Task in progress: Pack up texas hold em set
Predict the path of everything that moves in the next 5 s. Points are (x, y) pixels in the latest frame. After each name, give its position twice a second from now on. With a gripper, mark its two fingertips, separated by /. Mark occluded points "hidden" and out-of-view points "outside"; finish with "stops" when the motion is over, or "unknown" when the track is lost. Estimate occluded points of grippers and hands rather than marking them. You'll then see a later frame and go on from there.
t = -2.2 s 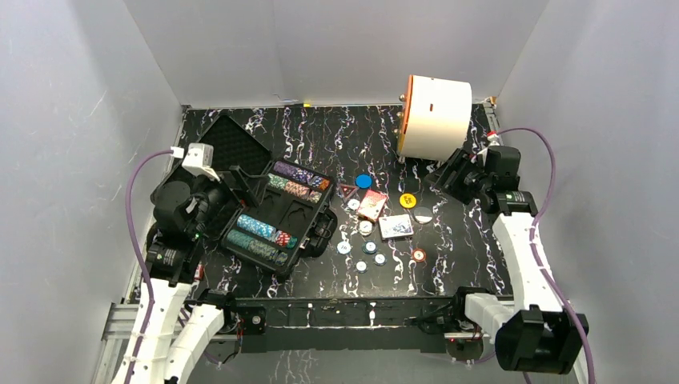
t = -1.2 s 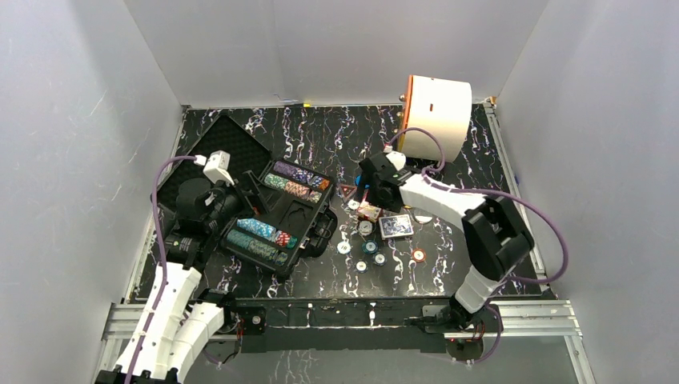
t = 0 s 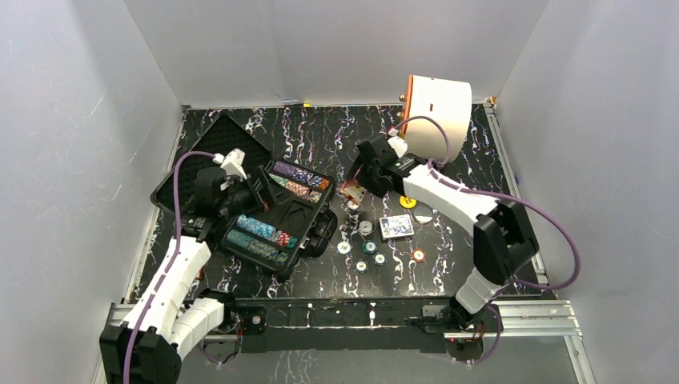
red card deck: (352, 191) (335, 194) (333, 191) (321, 188) (287, 189) (267, 192) (268, 194) (269, 193) (265, 199) (261, 203) (259, 204)
robot's left gripper: (275, 201)/(294, 194) (304, 198)/(322, 194) (326, 199)/(334, 197) (320, 195)/(323, 194) (271, 194)/(273, 192) (269, 198)/(271, 195) (268, 200)/(271, 196) (270, 198)/(272, 195) (259, 202)/(277, 186) (247, 211)/(269, 195) (239, 208)/(264, 194)
robot's right gripper: (349, 177)/(368, 188) (329, 182)/(342, 200) (324, 178)/(334, 199) (323, 172)/(342, 192) (342, 171)/(365, 181) (341, 177)/(363, 185) stops

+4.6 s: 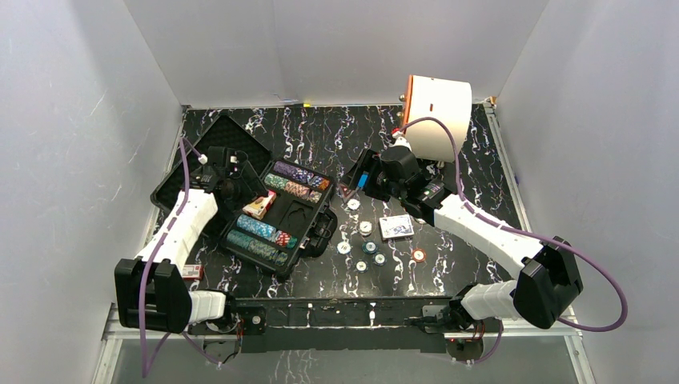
robot's left gripper: (244, 210)/(266, 196) (241, 206)/(265, 192) (242, 204)/(267, 193) (254, 200)/(270, 194) (253, 192)/(273, 186) (261, 198)/(269, 194) (268, 205)/(275, 202) (275, 200)/(290, 192) (285, 191)/(299, 184) (285, 192)/(299, 186) (281, 196)/(296, 190)
robot's right gripper: (342, 179)/(363, 187) (343, 180)/(364, 188) (343, 181)/(365, 189) (344, 182)/(366, 190) (344, 182)/(366, 190) (348, 182)/(370, 191) (371, 192)/(397, 202) (393, 215)/(420, 229) (388, 212)/(406, 236) (389, 210)/(403, 234) (389, 213)/(403, 229)

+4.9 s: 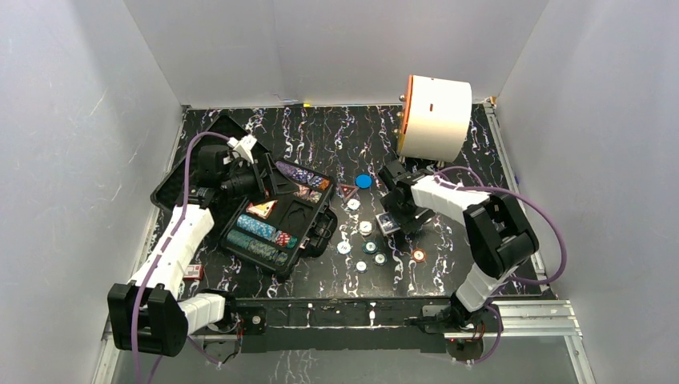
blue card deck: (392, 221) (380, 214) (354, 210) (310, 209) (306, 207) (306, 206) (296, 208) (298, 207) (297, 209) (296, 212) (295, 214)
robot's left gripper: (283, 194)/(298, 188) (279, 202)/(294, 196) (279, 215)/(295, 206) (285, 217)/(297, 208) (299, 212)/(303, 209) (300, 211)/(302, 209) (290, 213)/(292, 210) (294, 211)/(296, 208) (293, 217)/(299, 205) (277, 218)/(294, 200) (275, 221)/(292, 207)
robot's right gripper: (389, 211)/(404, 231) (389, 212)/(403, 228) (335, 197)/(355, 209) (300, 198)/(319, 211) (296, 197)/(313, 213) (297, 195)/(318, 212) (332, 176)/(354, 189) (336, 178)/(359, 189) stops

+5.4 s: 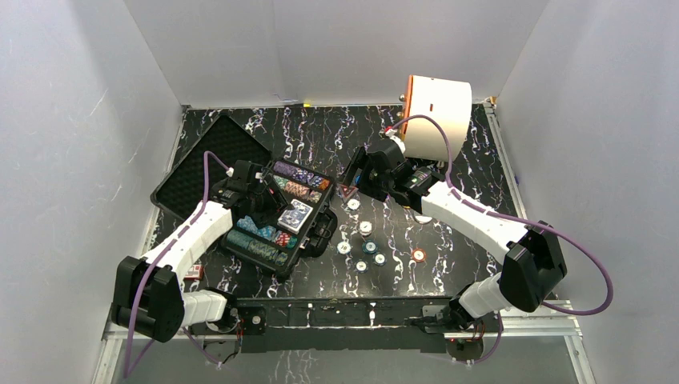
white and brown chip stack: (365, 227) (365, 227) (365, 227) (365, 227) (365, 227) (365, 227) (365, 229) (362, 221) (358, 210) (353, 202) (351, 197)
robot's left gripper: (279, 219)/(293, 208) (276, 223)/(293, 211) (281, 221)/(294, 211) (279, 221)/(290, 214) (289, 204)/(298, 199) (293, 216)/(301, 212) (287, 204)/(305, 197) (292, 205)/(311, 197) (315, 217)/(331, 214) (335, 206)/(351, 206) (343, 199)/(352, 197)
robot's right gripper: (339, 179)/(362, 189) (339, 179)/(362, 189) (341, 182)/(363, 192) (342, 184)/(365, 193) (347, 196)/(370, 201) (358, 224)/(380, 225) (359, 228)/(375, 228) (358, 226)/(371, 226) (352, 205)/(365, 209) (347, 195)/(358, 202) (346, 192)/(357, 200)

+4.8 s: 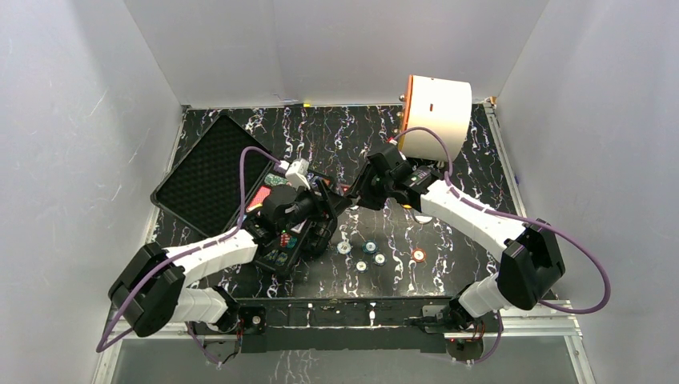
white and brown chip stack: (350, 198) (351, 194) (352, 191) (347, 190) (335, 189) hidden hidden hidden hidden hidden hidden
robot's left gripper: (337, 201)/(350, 201) (344, 196)/(351, 195) (348, 189)/(351, 189) (344, 191)/(345, 191) (333, 184)/(334, 184) (328, 192)/(329, 192) (321, 193)/(321, 194) (317, 194)/(317, 194) (313, 194)/(316, 196) (311, 192)/(316, 194) (317, 193)/(317, 193)
robot's right gripper: (346, 195)/(358, 202) (346, 191)/(356, 199) (345, 186)/(355, 195) (352, 175)/(372, 192) (378, 180)/(402, 192) (382, 209)/(406, 218) (376, 211)/(399, 220) stops

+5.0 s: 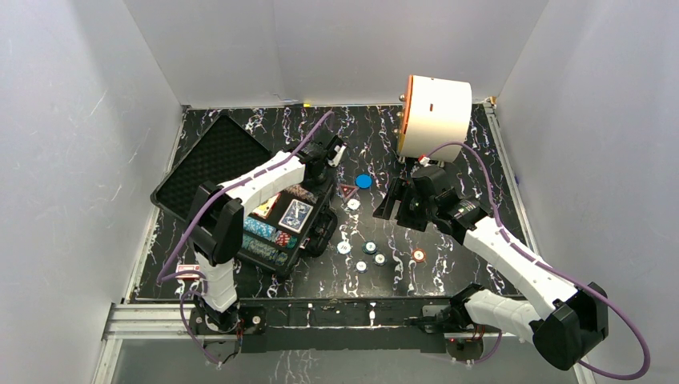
white and purple chip stack: (353, 204) (353, 204) (353, 204) (353, 204) (353, 204) (353, 205) (359, 211) (361, 216) (354, 205) (361, 208) (370, 212)
robot's left gripper: (316, 193)/(317, 193) (316, 193)/(316, 193) (300, 167)/(313, 170) (268, 188)/(299, 190) (264, 188)/(294, 187) (268, 190)/(297, 189) (284, 198)/(311, 197) (312, 213)/(331, 212) (330, 215)/(346, 215) (335, 204)/(347, 203) (342, 195)/(343, 195)
robot's right gripper: (375, 213)/(397, 221) (375, 213)/(398, 221) (367, 212)/(392, 217) (351, 205)/(374, 206) (347, 206)/(367, 204) (348, 203)/(361, 202) (357, 214)/(370, 213) (353, 208)/(366, 210) (348, 198)/(359, 203) (343, 196)/(353, 204) (340, 190)/(347, 198)

